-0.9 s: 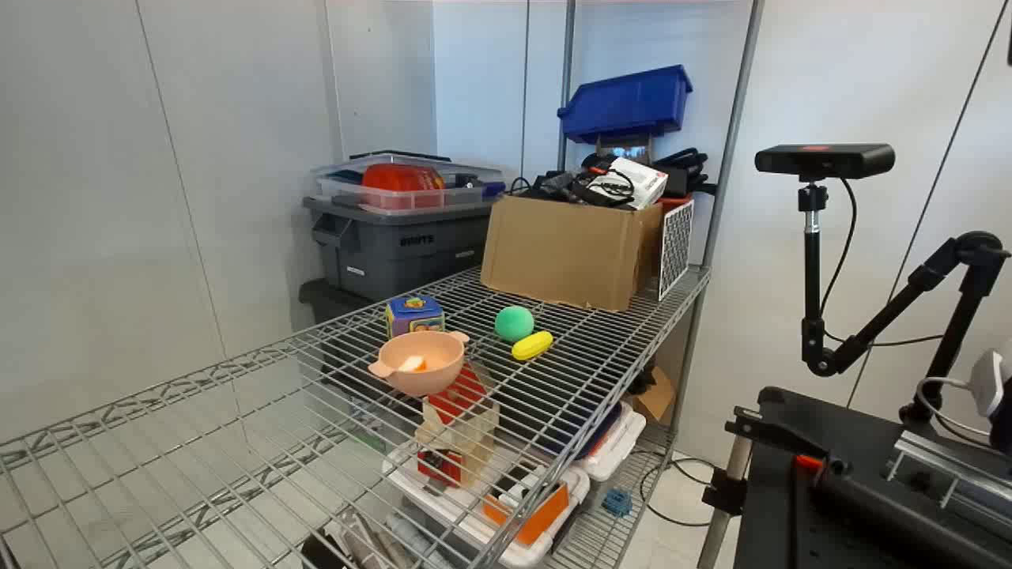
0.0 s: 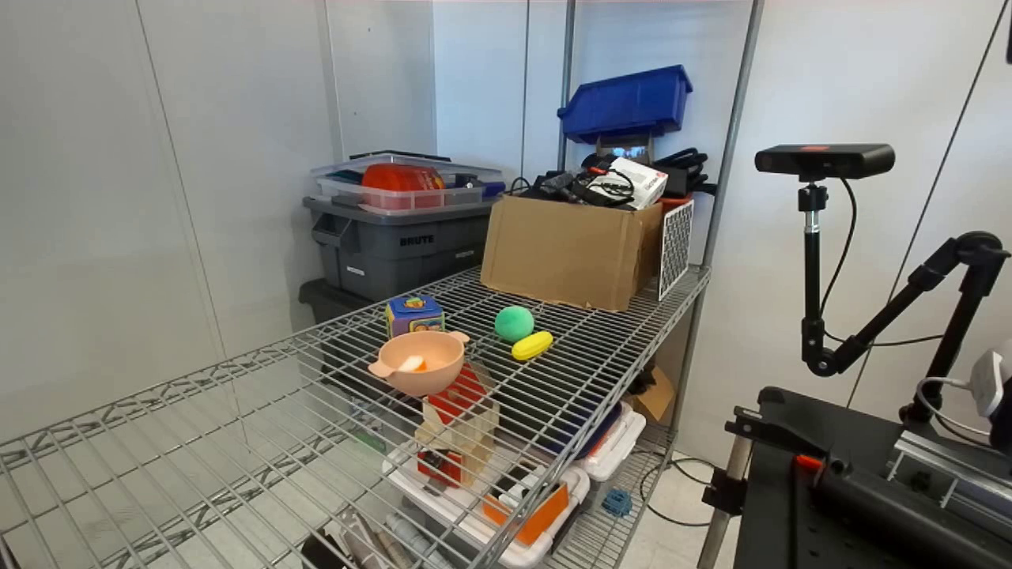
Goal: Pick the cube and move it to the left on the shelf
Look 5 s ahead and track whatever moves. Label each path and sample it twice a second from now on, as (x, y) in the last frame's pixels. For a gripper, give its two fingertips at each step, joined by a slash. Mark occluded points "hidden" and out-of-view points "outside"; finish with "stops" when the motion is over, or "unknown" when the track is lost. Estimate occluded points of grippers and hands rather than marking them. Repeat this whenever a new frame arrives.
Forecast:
gripper: outside (891, 84)/(853, 18) (618, 118)/(527, 64) (468, 157)/(399, 113) (446, 217)/(405, 183) (459, 260)/(429, 235) (462, 282)/(432, 266) (447, 289)/(417, 272) (449, 307)/(425, 291) (452, 313)/(429, 293) (449, 318)/(427, 294)

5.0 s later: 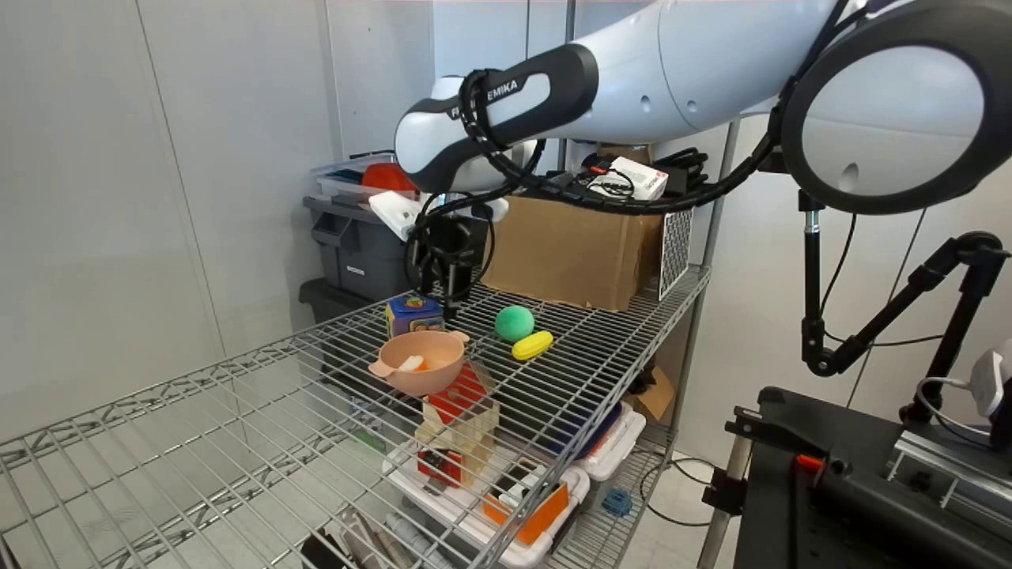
colorful soft toy cube: (414, 321) (413, 322) (411, 322) (389, 315) (325, 281) (258, 267) (282, 382) (311, 427) (317, 434) (316, 442) (313, 452)
gripper: (449, 318)/(427, 294) (442, 322)/(423, 300) (433, 318)/(425, 308) (409, 304)/(406, 300) (358, 257)/(354, 253) (287, 249)/(281, 245) (310, 357)/(301, 355) (344, 400)/(334, 400) (368, 393)/(328, 391) (382, 373)/(310, 374) (361, 273)/(285, 266)

